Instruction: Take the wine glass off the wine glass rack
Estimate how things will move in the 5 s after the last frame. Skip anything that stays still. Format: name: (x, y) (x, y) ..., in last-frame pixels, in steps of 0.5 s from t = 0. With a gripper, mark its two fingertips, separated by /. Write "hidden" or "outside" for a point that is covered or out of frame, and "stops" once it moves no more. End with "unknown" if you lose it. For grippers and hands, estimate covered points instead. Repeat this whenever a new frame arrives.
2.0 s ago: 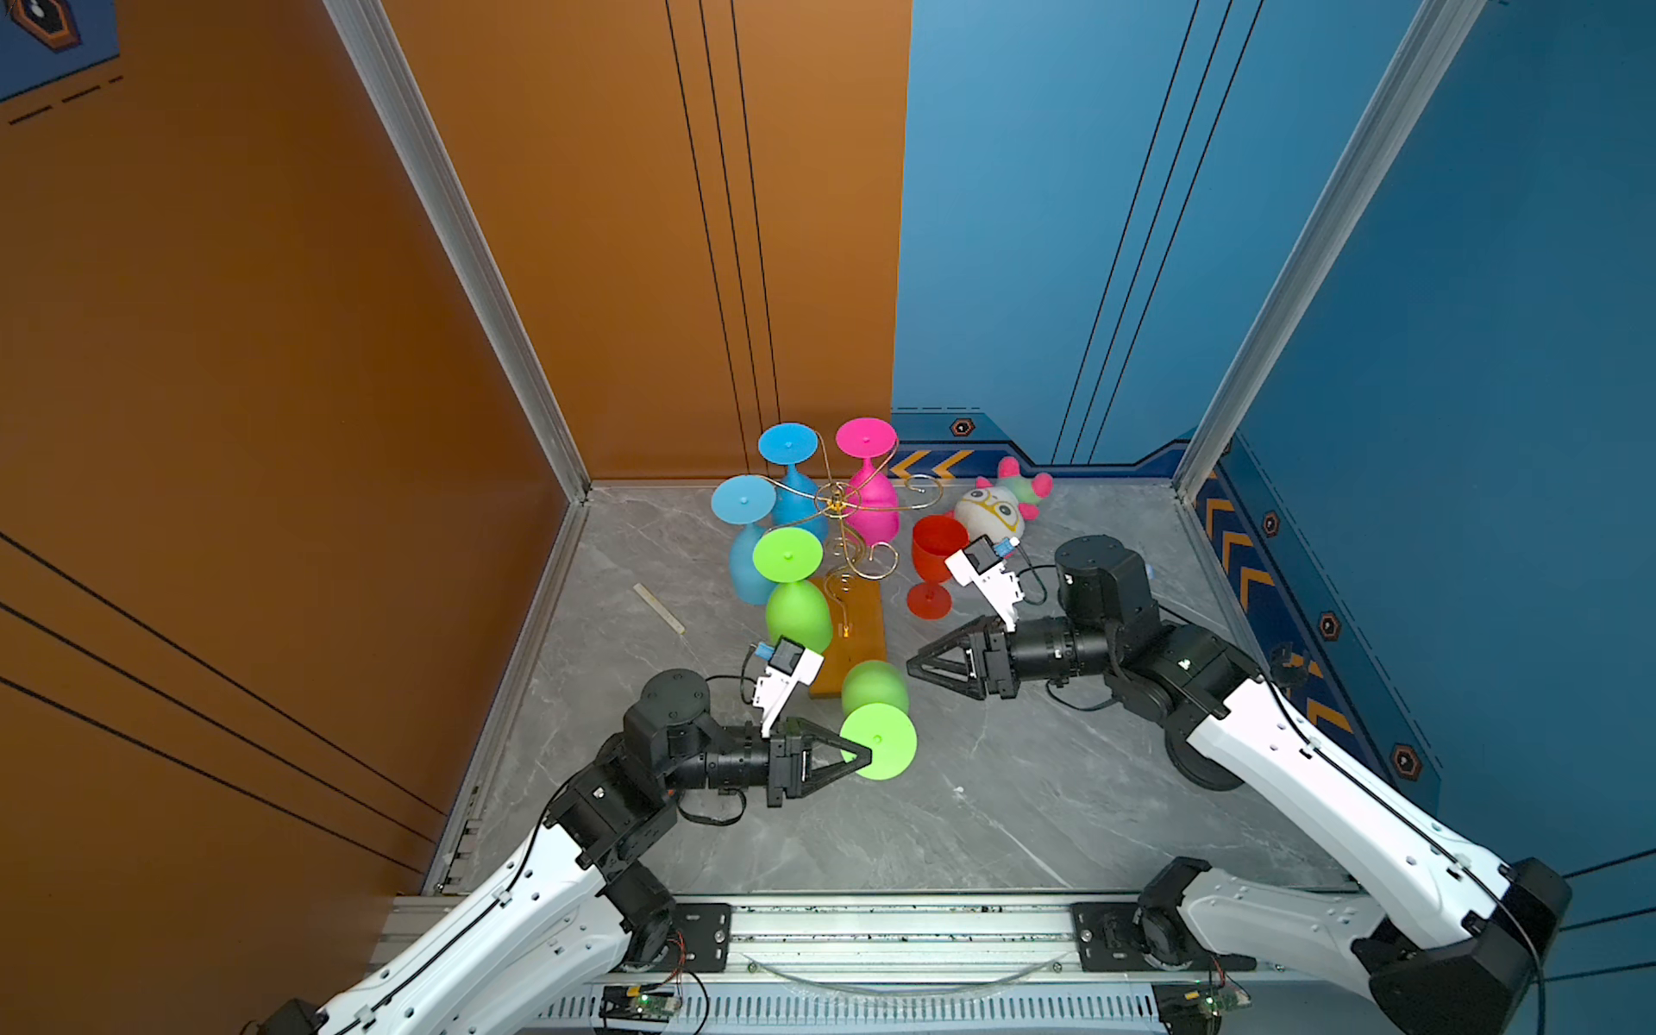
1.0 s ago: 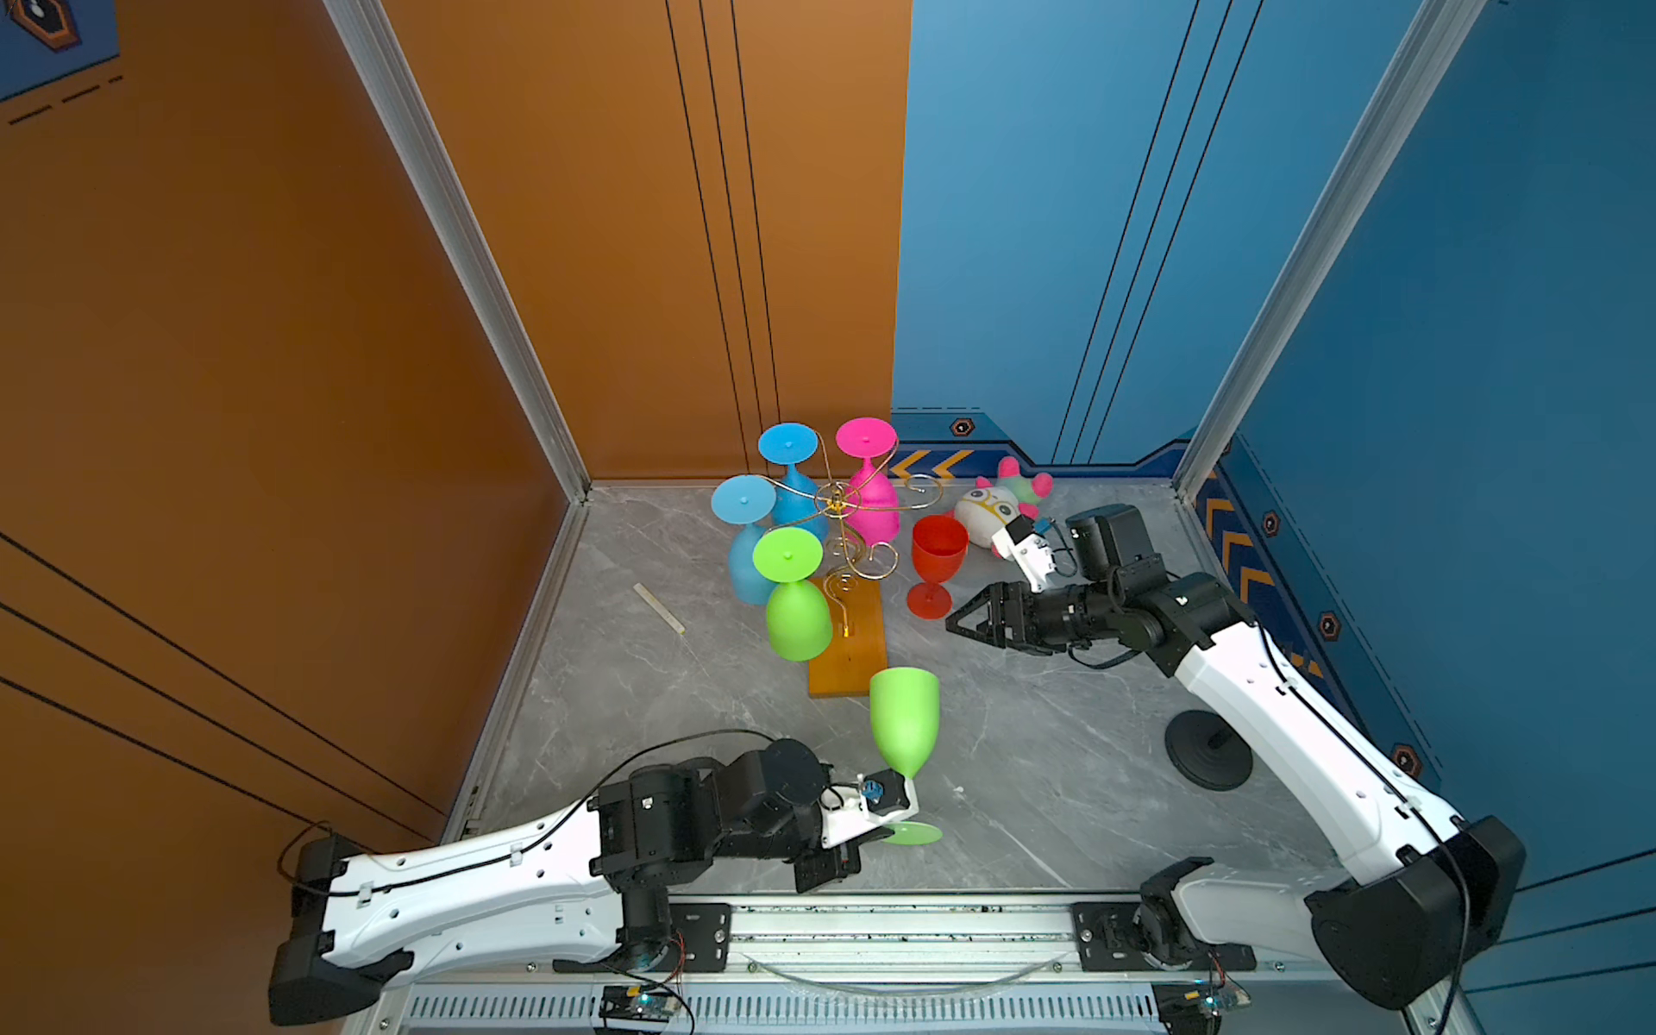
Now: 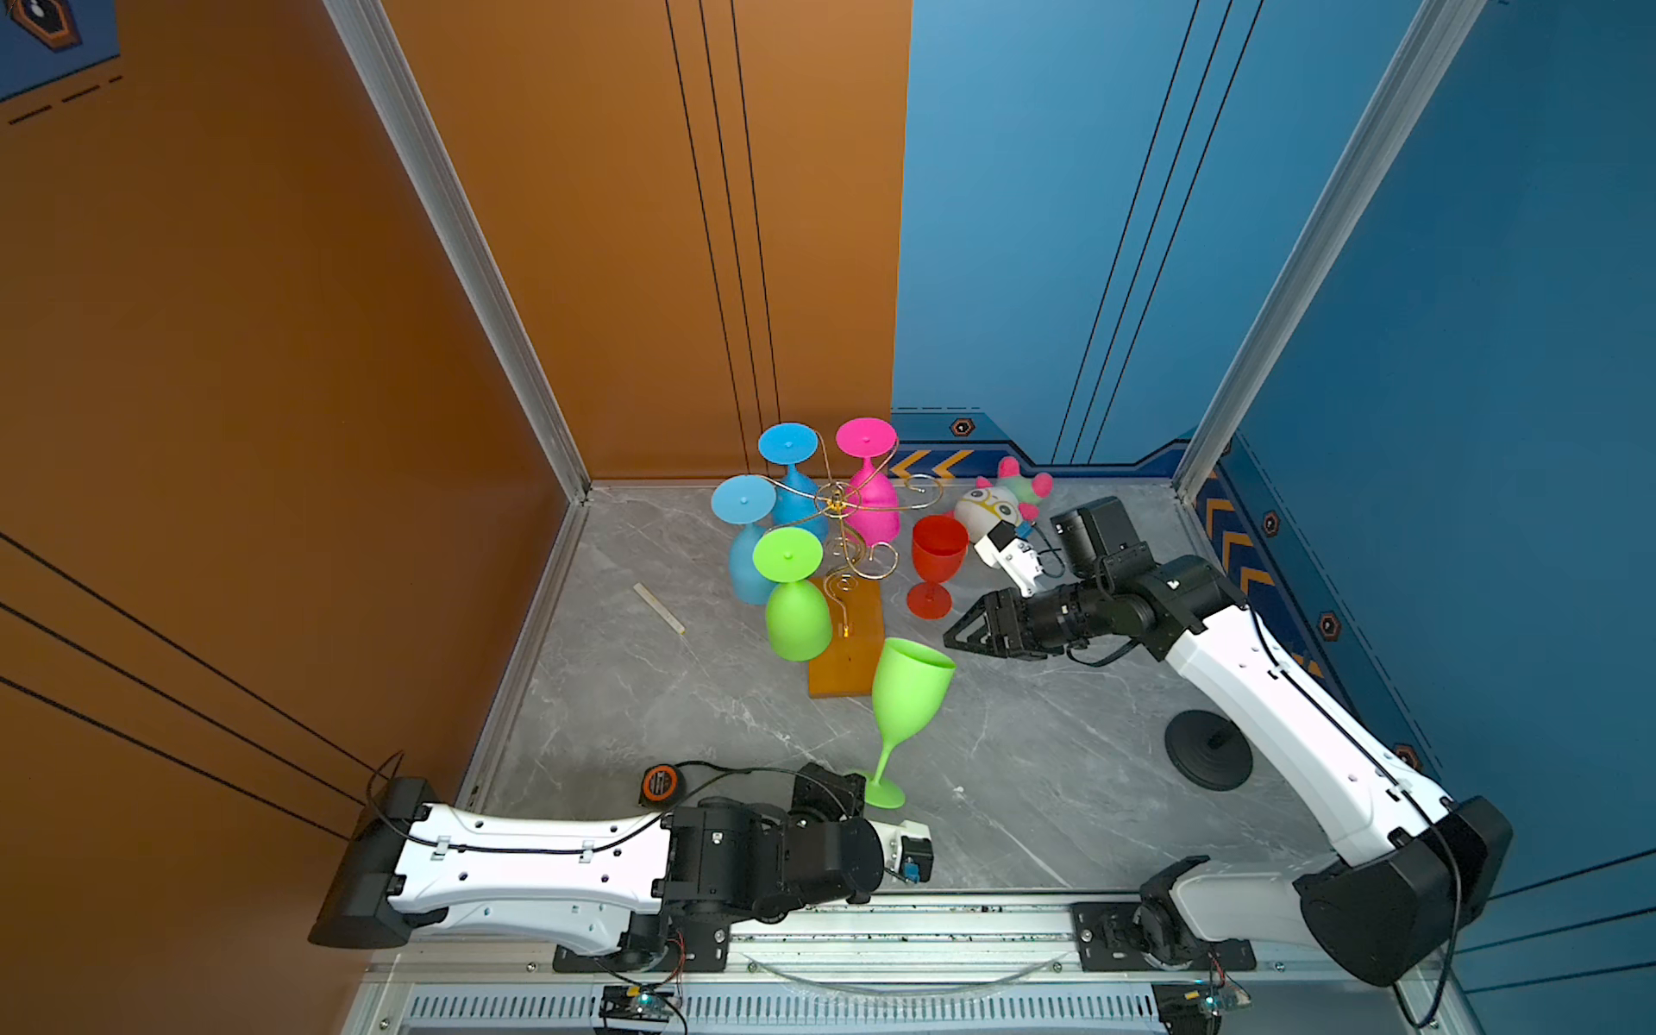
green wine glass: (906, 706) (908, 693) (913, 693) (919, 689) (955, 669) (1012, 642) (1019, 613) (1004, 577) (1009, 563) (996, 558) (993, 556)
robot's left gripper: (860, 778)/(859, 781) (854, 760)/(853, 762) (854, 752)/(852, 754) (861, 748)/(857, 765) (855, 731)/(868, 793) (772, 692)/(824, 742) (703, 681)/(775, 715) (638, 685)/(717, 689) stops
robot's right gripper: (946, 641)/(969, 644) (941, 656)/(956, 658) (944, 660)/(947, 660) (951, 661)/(952, 661) (979, 645)/(981, 645) (1048, 616)/(1050, 616) (1054, 589)/(1056, 589) (1037, 552)/(1039, 552) (1041, 540)/(1042, 540) (1027, 536)/(1028, 536) (1019, 536)/(1029, 536)

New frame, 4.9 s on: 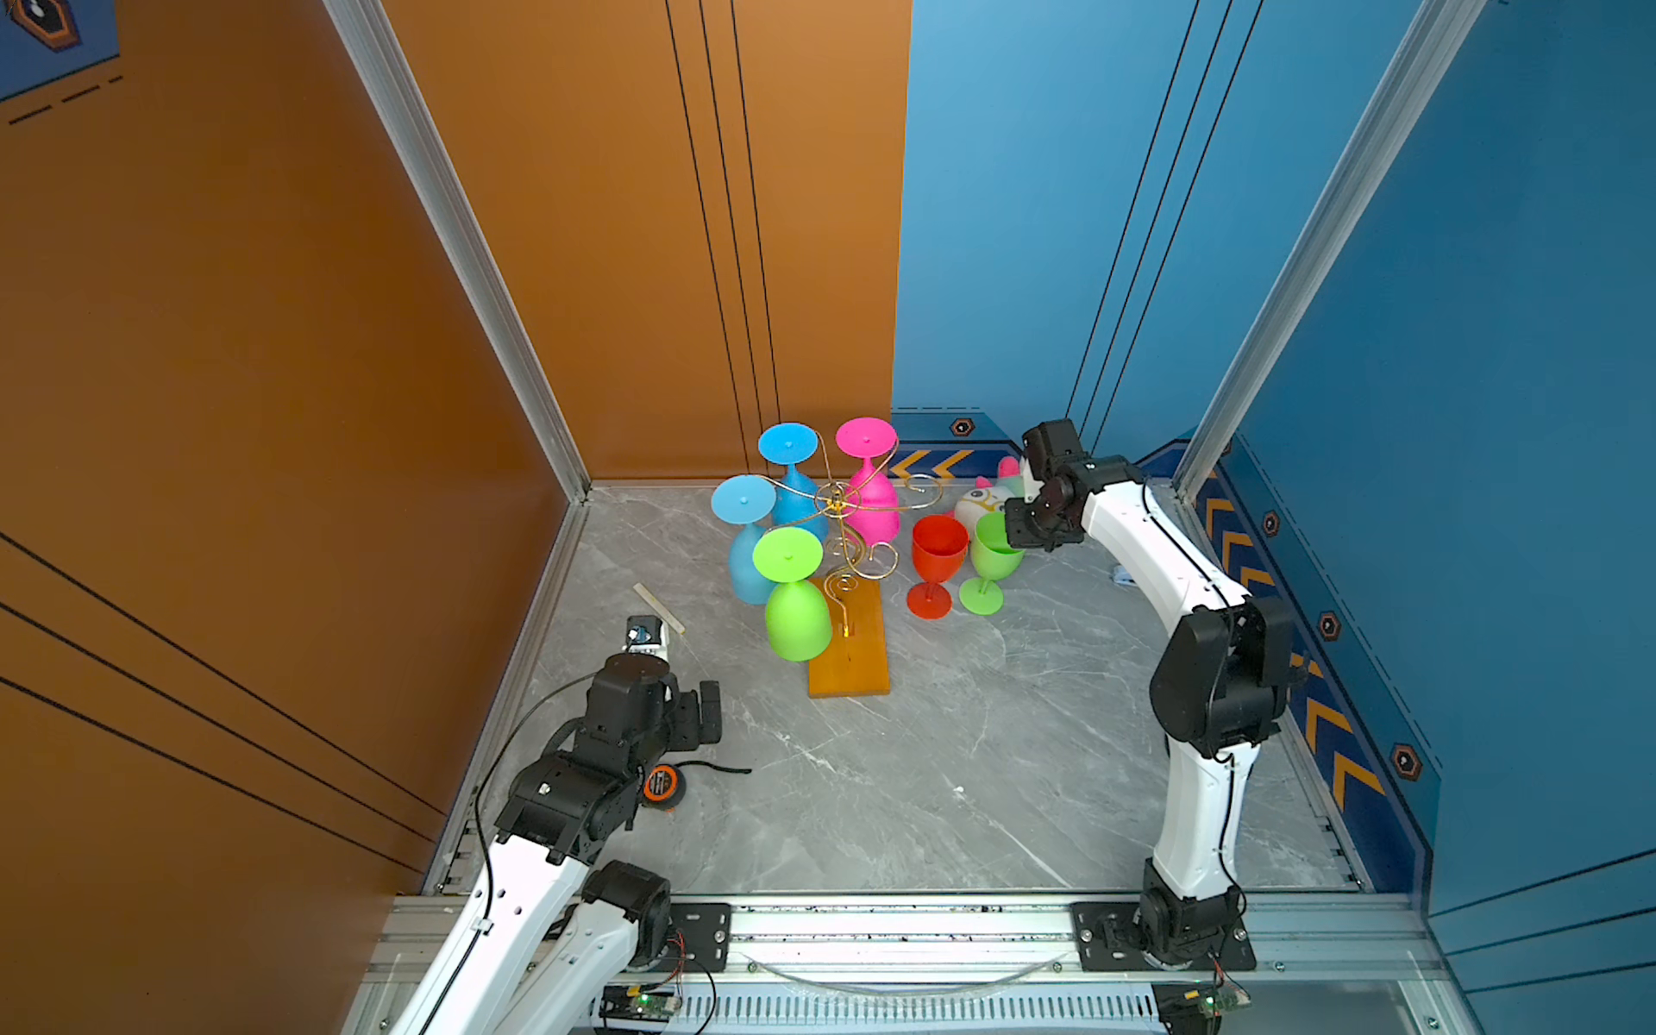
robot's left gripper: (635, 690)/(712, 687) (637, 690)/(713, 688) (642, 683)/(716, 677) (650, 657)/(718, 639) (682, 641)/(730, 619) (730, 614)/(758, 593) (748, 582)/(766, 565) (758, 569)/(769, 558) (763, 558)/(769, 551) stops
robot's right gripper: (1022, 535)/(1029, 535) (1005, 536)/(1039, 535) (1016, 506)/(1074, 505) (997, 571)/(1051, 568) (994, 596)/(1046, 589) (995, 600)/(1047, 591) (982, 608)/(1033, 596) stops

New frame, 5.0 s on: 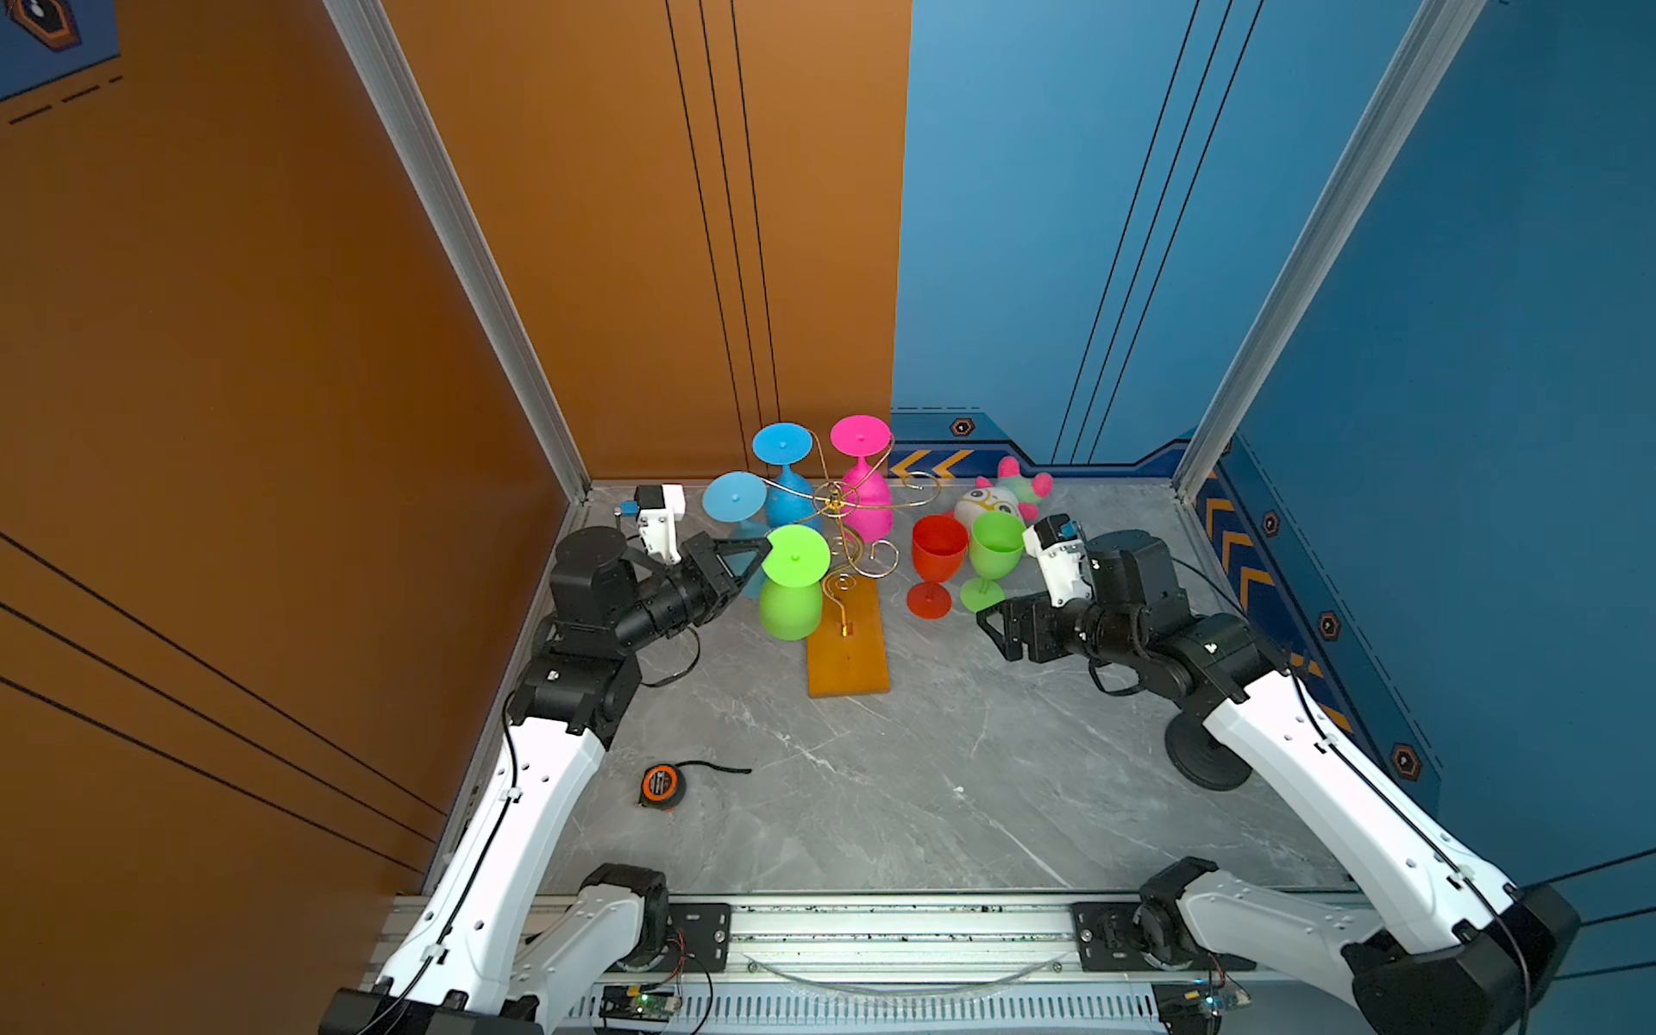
green wine glass: (792, 585) (781, 582) (784, 569) (781, 569) (779, 561) (792, 559) (807, 561) (816, 574) (817, 619) (816, 672) (825, 699)
robot's left gripper: (767, 545)/(768, 544) (755, 541)/(756, 540) (754, 522)/(755, 521) (749, 524)/(750, 522) (747, 515)/(748, 514) (766, 512)/(767, 510) (781, 515)/(782, 514) (794, 527)/(795, 526) (788, 571)/(788, 570) (793, 650)/(794, 650) (809, 706)/(811, 707)

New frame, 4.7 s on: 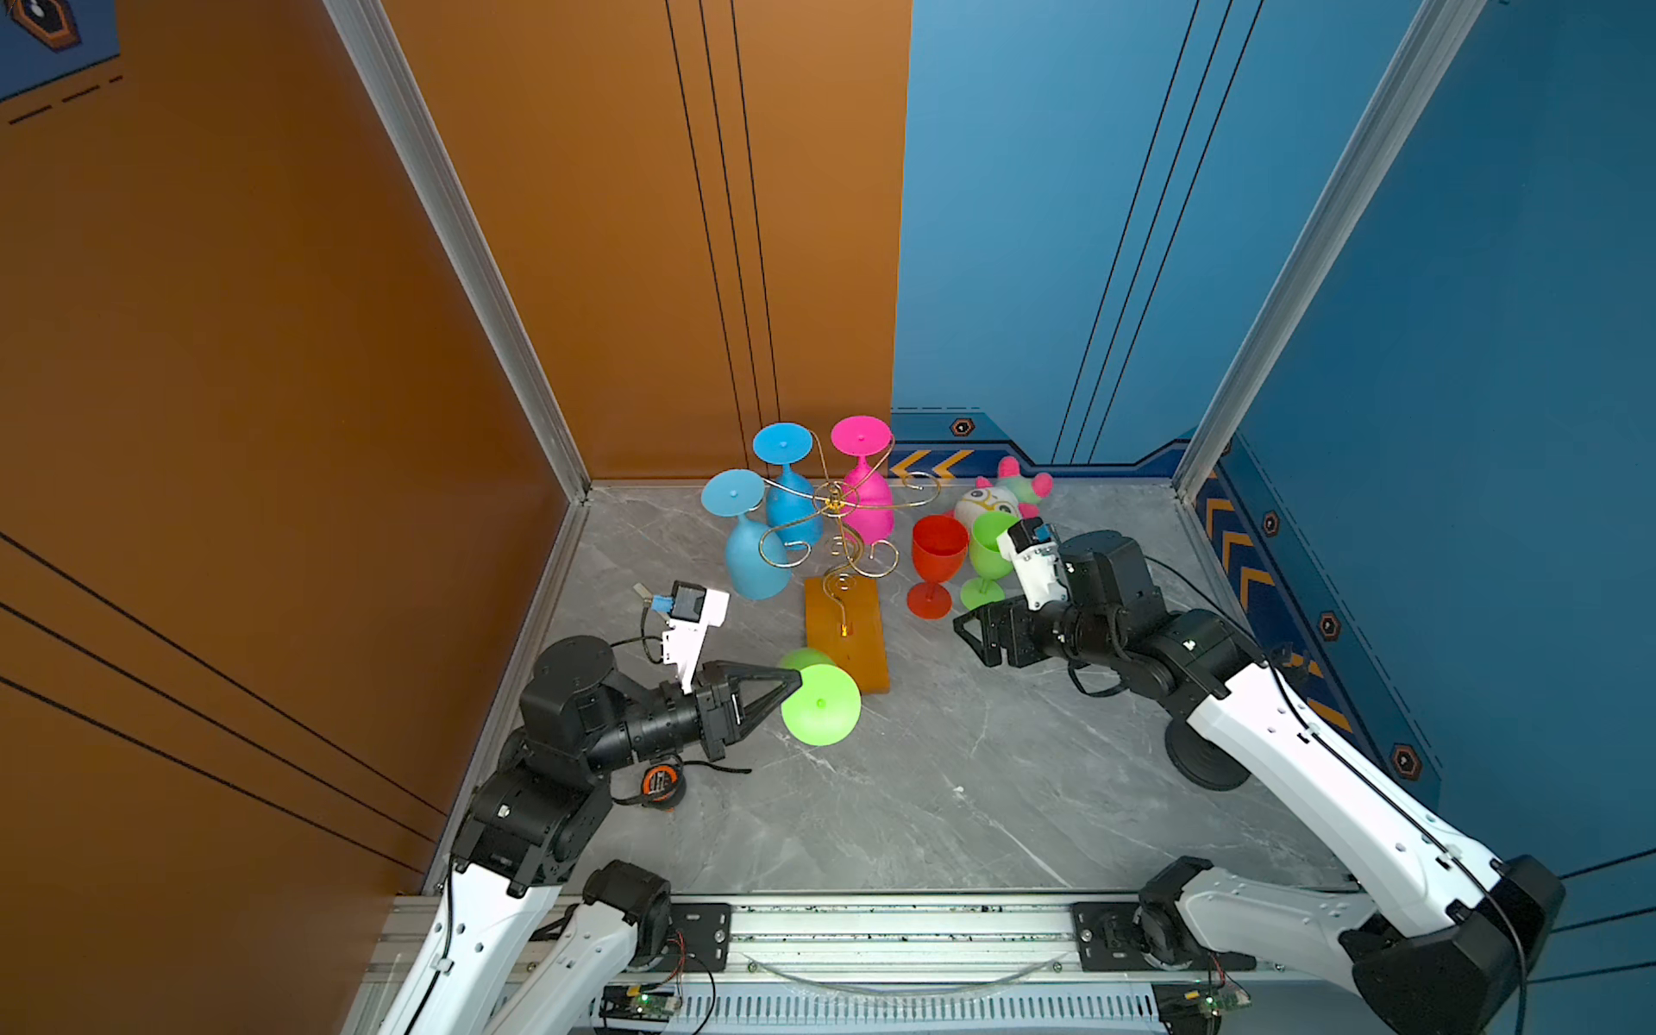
green wine glass: (815, 693) (831, 704) (849, 709) (876, 696) (892, 689) (898, 684) (910, 679) (925, 665) (941, 643) (949, 629) (955, 616)
robot's left gripper: (800, 677)/(801, 678) (823, 723)/(824, 725) (878, 774)/(879, 777) (904, 790)/(904, 793) (901, 784)/(900, 787) (899, 774)/(898, 776) (894, 764)/(892, 766) (891, 758)/(887, 764) (890, 744)/(882, 774) (818, 694)/(852, 740) (731, 670)/(788, 702)
robot's right gripper: (956, 625)/(1006, 611) (950, 636)/(1001, 622) (950, 639)/(1001, 627) (943, 630)/(990, 621) (939, 606)/(983, 598) (924, 630)/(952, 625) (927, 644)/(936, 643) (934, 643)/(936, 643) (963, 623)/(964, 622) (995, 587)/(997, 587) (982, 592)/(984, 591)

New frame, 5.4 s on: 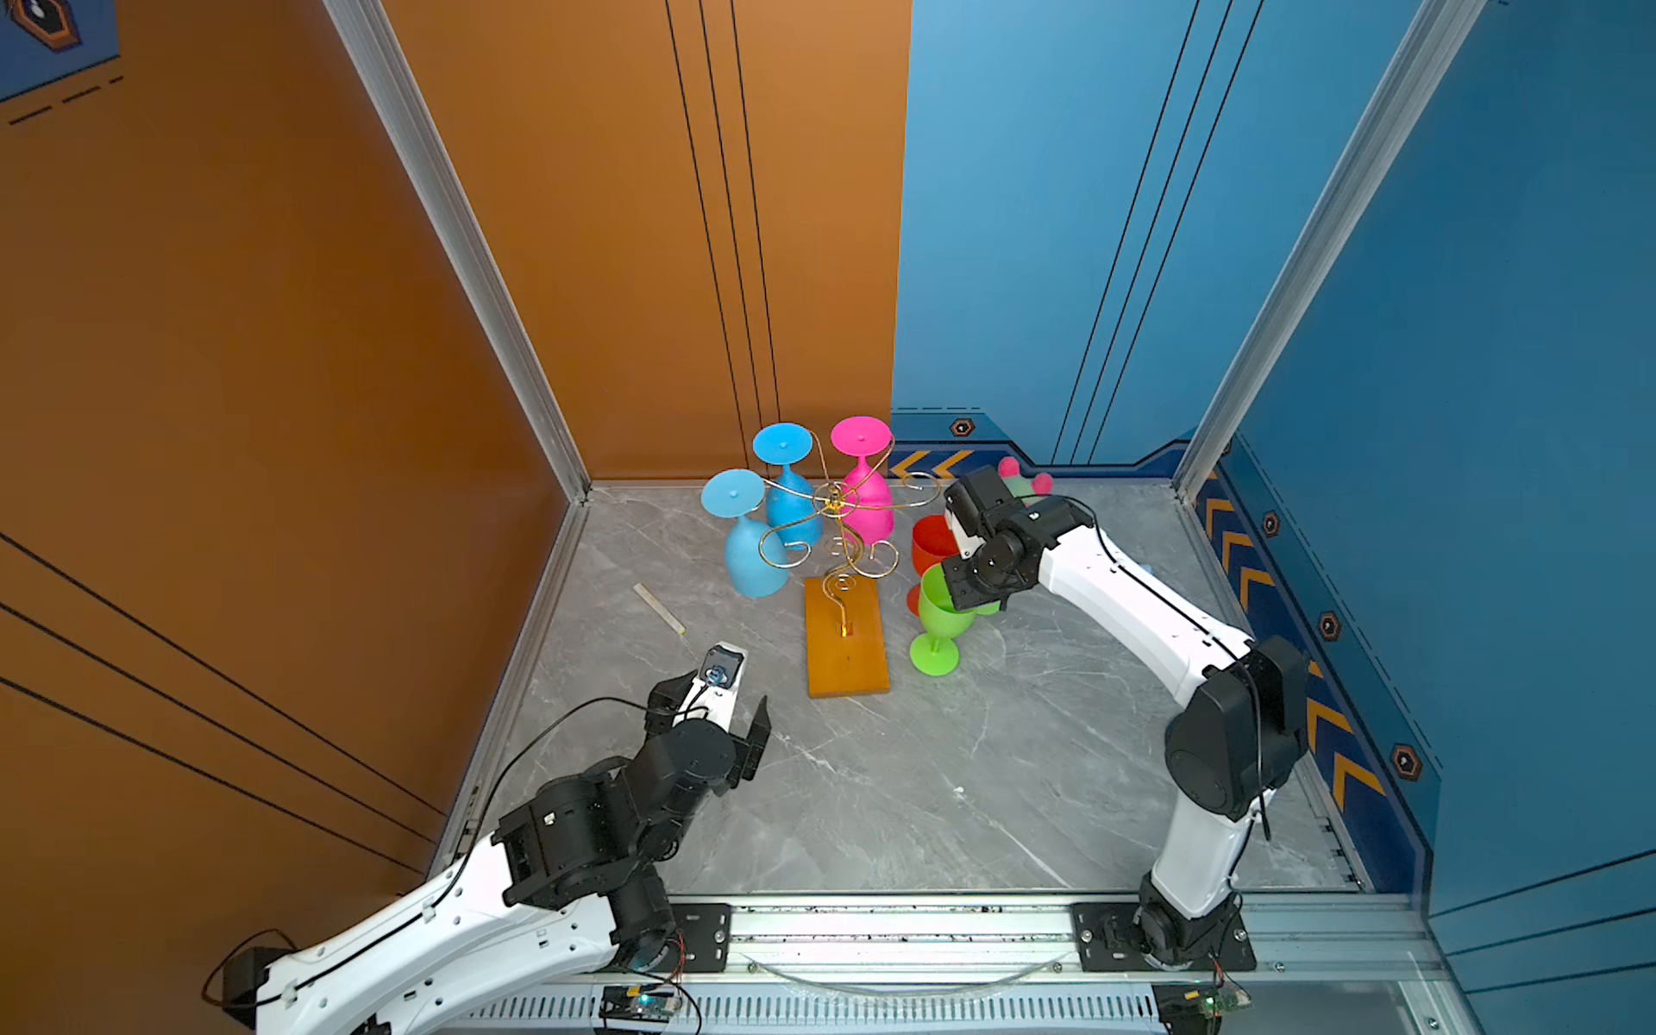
robot's left gripper: (699, 675)/(763, 700) (686, 675)/(753, 696) (679, 674)/(751, 695) (680, 674)/(751, 696) (680, 674)/(752, 696) (680, 674)/(753, 696) (675, 676)/(748, 693) (650, 647)/(723, 648) (647, 587)/(699, 568) (669, 521)/(692, 499) (695, 502)/(710, 483)
robot's right gripper: (967, 589)/(969, 589) (963, 585)/(964, 585) (962, 586)/(964, 586) (961, 586)/(967, 585) (960, 586)/(973, 583) (958, 568)/(987, 562) (952, 557)/(998, 551) (981, 577)/(1033, 569) (981, 640)/(1027, 626) stops

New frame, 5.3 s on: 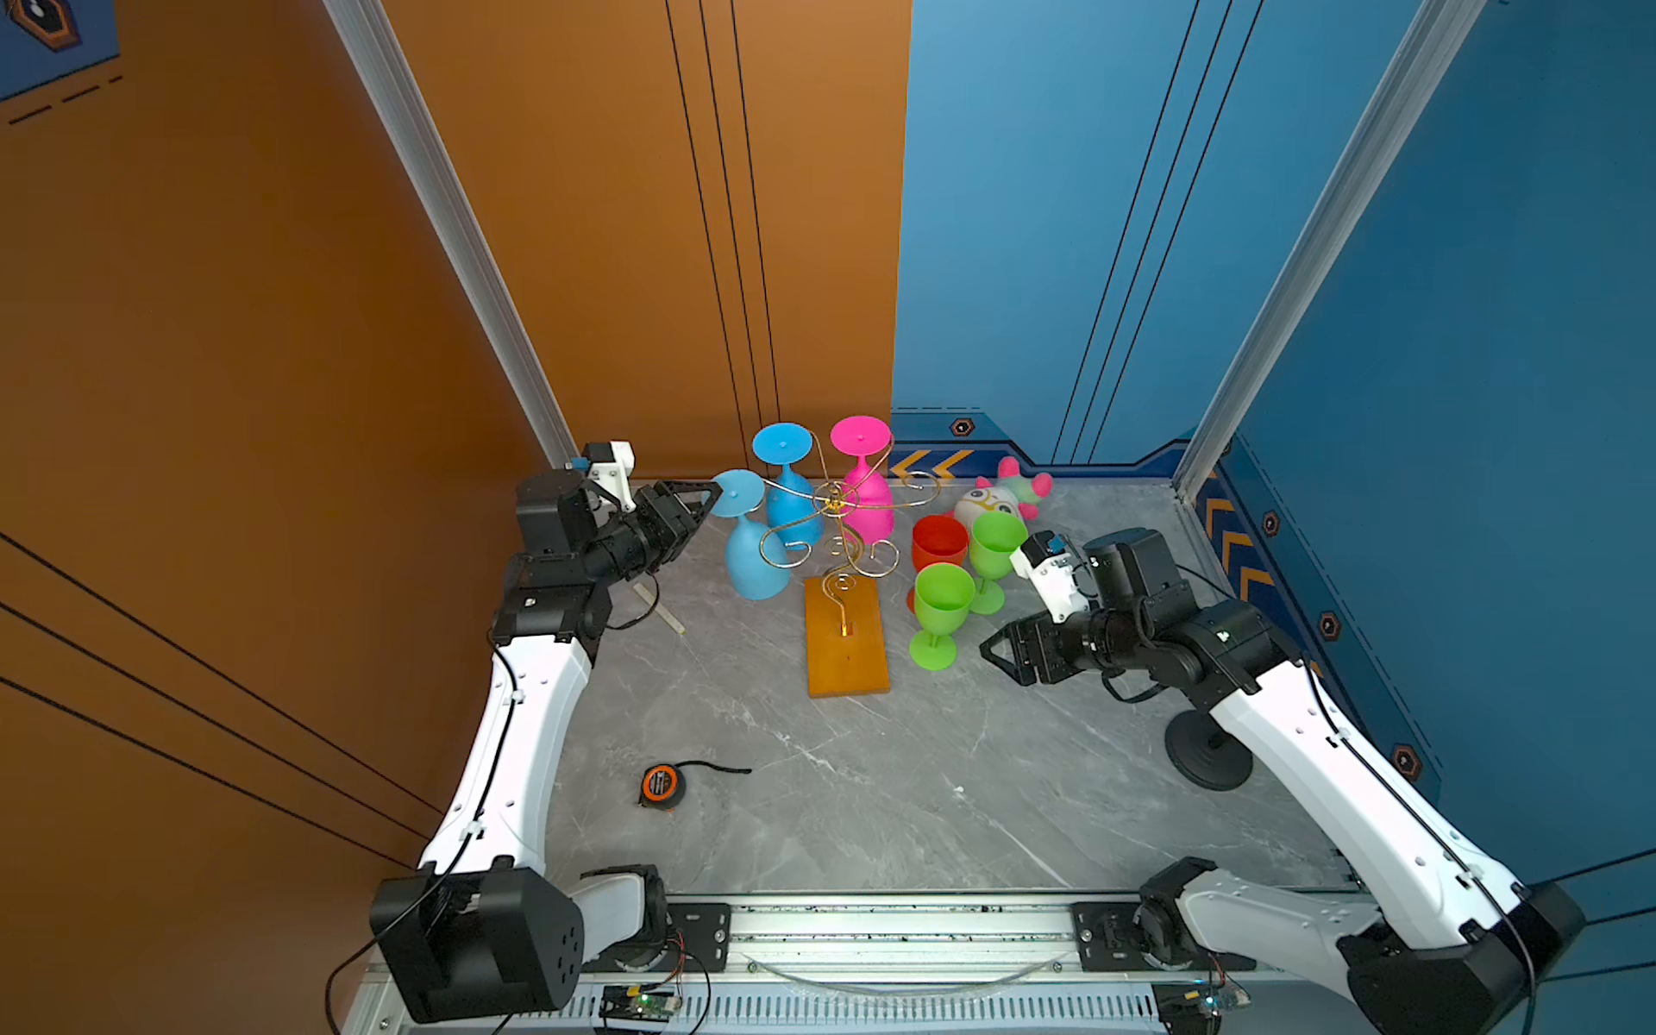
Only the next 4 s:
light blue wine glass: (748, 538) (742, 527) (737, 517) (737, 511) (746, 506) (761, 505) (763, 530) (740, 551) (722, 572)
robot's left gripper: (705, 504)/(718, 487) (714, 500)/(718, 494) (716, 486)/(717, 485) (717, 483)/(717, 481) (720, 471)/(721, 469) (745, 470)/(745, 469) (745, 499)/(746, 498) (720, 523)/(721, 521) (700, 551)/(701, 550)

